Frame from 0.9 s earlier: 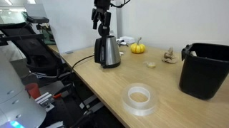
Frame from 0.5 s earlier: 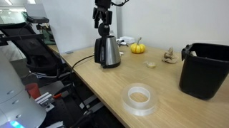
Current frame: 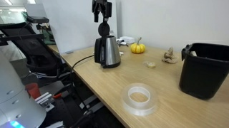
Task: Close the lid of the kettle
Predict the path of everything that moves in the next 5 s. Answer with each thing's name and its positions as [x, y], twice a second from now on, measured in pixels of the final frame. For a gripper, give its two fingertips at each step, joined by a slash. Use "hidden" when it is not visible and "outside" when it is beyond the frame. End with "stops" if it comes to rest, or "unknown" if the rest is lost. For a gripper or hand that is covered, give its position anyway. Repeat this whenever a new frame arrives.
black kettle lid: [104, 30] [104, 30] [104, 30] [105, 31] [107, 32] [108, 35] stops
gripper: [105, 26]/[97, 23] [103, 23]/[96, 21] [102, 26]/[100, 25] [104, 27]/[104, 27] [107, 28]/[107, 28] [109, 32]/[109, 32] [111, 35]/[111, 35] [111, 35]/[111, 35] [112, 33]/[112, 32] [113, 27]/[113, 27] [120, 26]/[119, 26]

